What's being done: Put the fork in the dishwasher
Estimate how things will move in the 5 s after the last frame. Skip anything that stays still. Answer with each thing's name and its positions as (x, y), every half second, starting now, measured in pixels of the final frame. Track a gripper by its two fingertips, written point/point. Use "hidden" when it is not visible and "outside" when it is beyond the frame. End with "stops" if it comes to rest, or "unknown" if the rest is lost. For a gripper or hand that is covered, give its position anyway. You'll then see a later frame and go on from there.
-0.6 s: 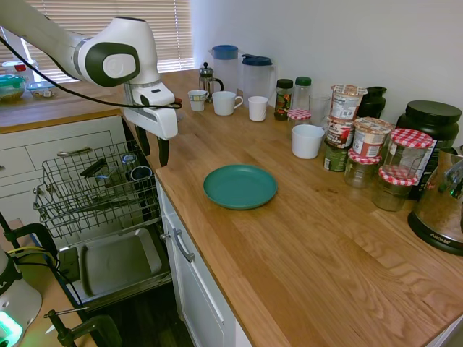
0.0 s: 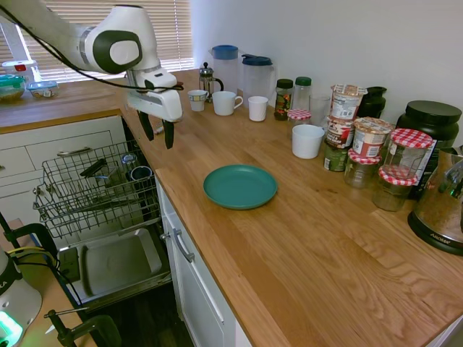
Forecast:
metal fork: (168, 125) (168, 125) (168, 125) (168, 125) (168, 125) (168, 125) (168, 125) (172, 126) (171, 125) (149, 115) (127, 105)
robot gripper: (151, 140)/(169, 148) (157, 127)/(176, 133) (163, 114)/(182, 117) (162, 118)/(182, 121) (163, 124)/(182, 127) (163, 124)/(180, 127) (166, 124)/(178, 127) (173, 125)/(178, 127) (172, 124)/(175, 125) (150, 114)/(153, 116) (128, 105)/(131, 106)

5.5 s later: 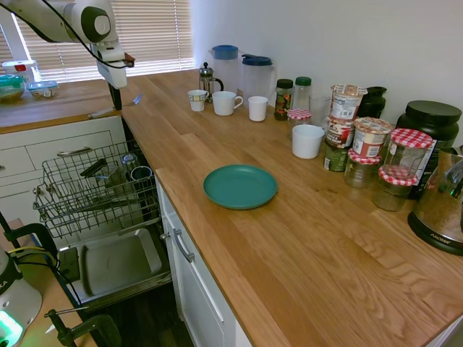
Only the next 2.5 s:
metal fork: (114, 108) (94, 130) (77, 153) (89, 179) (93, 190) (95, 198)
robot gripper: (116, 108)/(119, 110) (97, 129)/(99, 131) (81, 153)/(82, 155) (92, 178)/(94, 181) (96, 189)/(97, 192) (98, 196)/(99, 199)

